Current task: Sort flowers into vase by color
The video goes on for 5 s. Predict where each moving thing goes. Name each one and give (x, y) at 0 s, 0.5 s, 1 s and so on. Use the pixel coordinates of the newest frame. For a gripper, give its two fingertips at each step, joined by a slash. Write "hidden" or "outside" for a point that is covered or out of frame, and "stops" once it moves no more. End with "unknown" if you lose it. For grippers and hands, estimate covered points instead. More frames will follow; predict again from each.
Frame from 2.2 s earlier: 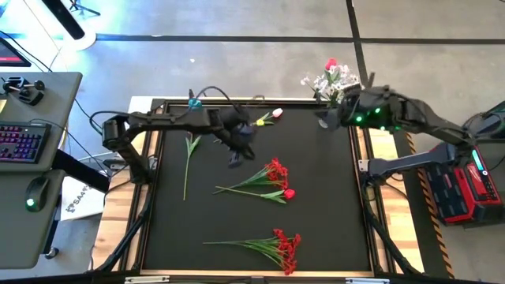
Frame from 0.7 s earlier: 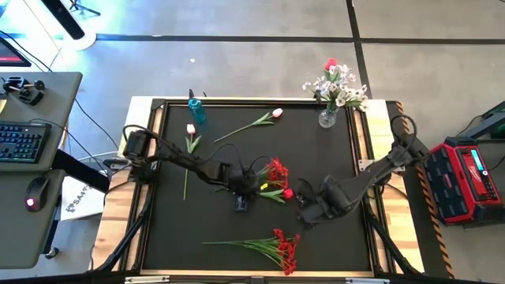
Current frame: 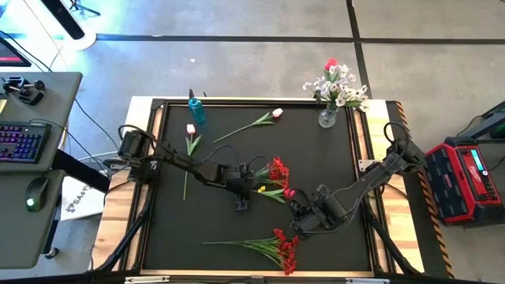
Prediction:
red tulip: (267, 193) (265, 196) (263, 199) (264, 196) (275, 164) (281, 141) (281, 130) (282, 127) (283, 117) (280, 108) (279, 108)
left gripper: (249, 194)/(251, 189) (248, 197)/(250, 193) (247, 200)/(248, 196) (247, 197)/(249, 194) (256, 175)/(258, 173) (263, 158)/(264, 156) (264, 148)/(265, 146) (265, 145)/(266, 143) (267, 137)/(268, 135) (266, 129)/(267, 127) (264, 127)/(265, 124)
right gripper: (290, 210)/(290, 201) (287, 208)/(287, 199) (284, 205)/(284, 197) (281, 202)/(282, 194) (284, 193)/(284, 184) (284, 184)/(285, 174) (282, 174)/(284, 163) (267, 174)/(269, 166) (271, 151)/(275, 144) (272, 134)/(278, 127) (272, 121)/(278, 115)

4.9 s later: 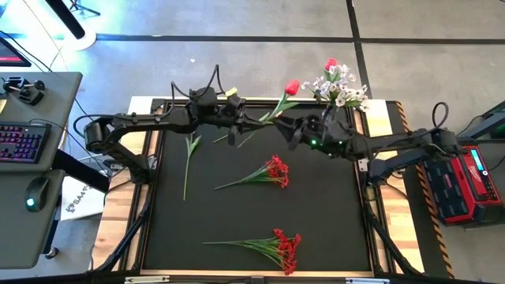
red tulip: (279, 107) (280, 111) (293, 107) (310, 99) (331, 86) (330, 85) (330, 86) (332, 86) (333, 89) (334, 94) (334, 97)
clear glass vase with flowers: (333, 92) (333, 92) (333, 92) (333, 92) (333, 92) (333, 92) (333, 92) (333, 92) (336, 92) (341, 94) (343, 95)
left gripper: (264, 126)/(265, 124) (264, 129)/(265, 127) (261, 134)/(262, 129) stops
right gripper: (272, 121)/(279, 114) (272, 118)/(276, 114) (285, 113)/(287, 110) (300, 110)/(302, 107) (313, 107)/(315, 104) (312, 106)/(314, 103) (312, 106)/(314, 103) (316, 108)/(317, 105) (319, 109)/(320, 106) stops

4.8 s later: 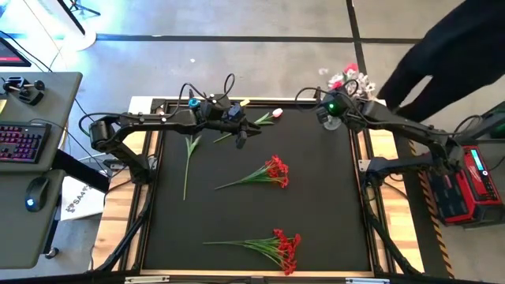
pale pink tulip: (258, 122) (258, 122) (258, 122) (258, 122) (258, 122) (257, 122) (255, 127) (258, 116) (256, 86) (233, 66) (199, 57)
left gripper: (261, 134)/(261, 128) (261, 134)/(261, 128) (258, 130)/(259, 125) (249, 125)/(252, 119) (251, 130)/(253, 122) (247, 131)/(249, 125) (243, 134)/(244, 131) (244, 123)/(246, 121) (244, 98)/(245, 95) (227, 82)/(227, 79) (201, 75)/(200, 72)
right gripper: (320, 109)/(322, 106) (320, 107)/(322, 103) (319, 102)/(323, 95) (319, 90)/(328, 80) (304, 100)/(312, 90) (294, 112)/(303, 102) (294, 111)/(304, 101) (293, 114)/(301, 105) (291, 113)/(300, 105) stops

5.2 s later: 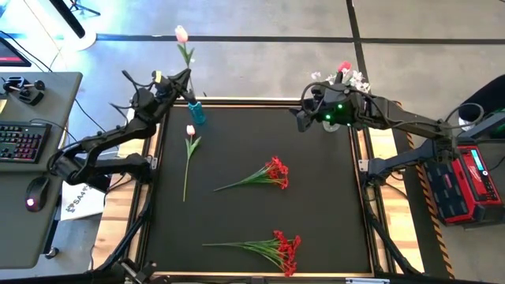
pale pink tulip: (185, 53) (185, 60) (188, 74) stops
red flower bunch: (264, 175) (264, 175) (264, 175) (264, 175) (264, 175) (265, 175) (266, 172) (267, 170) (268, 170) (267, 172) (272, 165)
left gripper: (190, 73)/(189, 69) (189, 79)/(188, 76) (193, 85)/(188, 80) (201, 102)/(195, 96) (219, 136)/(217, 128) (235, 164)/(235, 154) (242, 170)/(243, 160) (250, 176)/(251, 166) (253, 178)/(254, 170) (252, 176)/(253, 172) (257, 170)/(258, 167)
right gripper: (290, 110)/(300, 103) (288, 107)/(298, 99) (283, 111)/(293, 105) (276, 130)/(283, 123) (283, 143)/(287, 136) (289, 155)/(292, 147) (295, 164)/(297, 155) (302, 172)/(303, 162) (308, 177)/(309, 166) (312, 177)/(311, 167) (313, 177)/(312, 167)

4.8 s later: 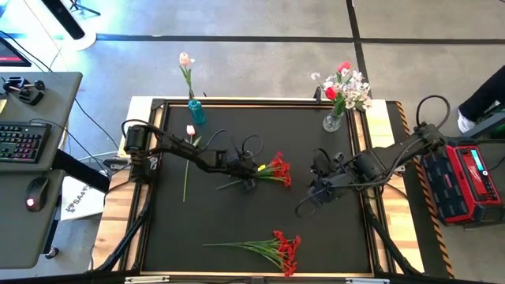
red flower bunch: (267, 172) (279, 155) (247, 94) (217, 53) (197, 57) (191, 60) (196, 62) (198, 62) (219, 96) (225, 106) (228, 108)
left gripper: (252, 176)/(253, 173) (264, 162)/(265, 159) (239, 111)/(238, 108) (215, 76)/(213, 73) (199, 76)/(196, 74) (193, 77)/(189, 75) (194, 77)/(191, 75) (199, 81)/(196, 78) (217, 113)/(215, 109) (225, 122)/(224, 119) (235, 130)/(233, 126)
right gripper: (313, 177)/(312, 168) (312, 175)/(312, 165) (298, 175)/(299, 163) (281, 171)/(288, 158) (277, 154)/(285, 145) (273, 144)/(282, 138) (272, 143)/(281, 136) (260, 134)/(267, 126) (249, 118)/(253, 108) (230, 121)/(235, 110) (232, 123)/(235, 114)

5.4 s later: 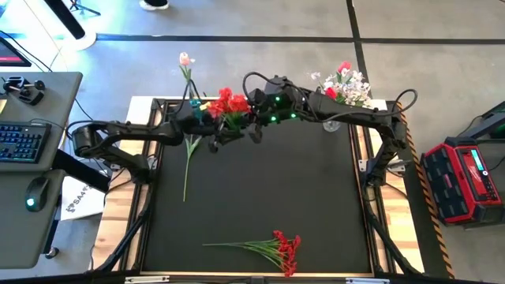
red flower bunch: (230, 110) (230, 110) (216, 89) (199, 79) (181, 70) (182, 71) (187, 75) (191, 86) (186, 86) stops
left gripper: (242, 136)/(240, 132) (241, 129)/(239, 126) (226, 108)/(224, 104) (207, 97)/(205, 94) (189, 87)/(187, 83) (189, 87)/(187, 83) (193, 89)/(191, 86) (191, 94)/(189, 90) (184, 93)/(182, 89) stops
right gripper: (234, 125)/(235, 116) (237, 125)/(238, 115) (250, 119)/(255, 109) (255, 122)/(259, 111) (260, 124)/(263, 114) (261, 125)/(264, 114) (261, 125)/(264, 114) (261, 126)/(264, 116) (261, 127)/(264, 117) (261, 128)/(261, 119) (262, 129)/(261, 121)

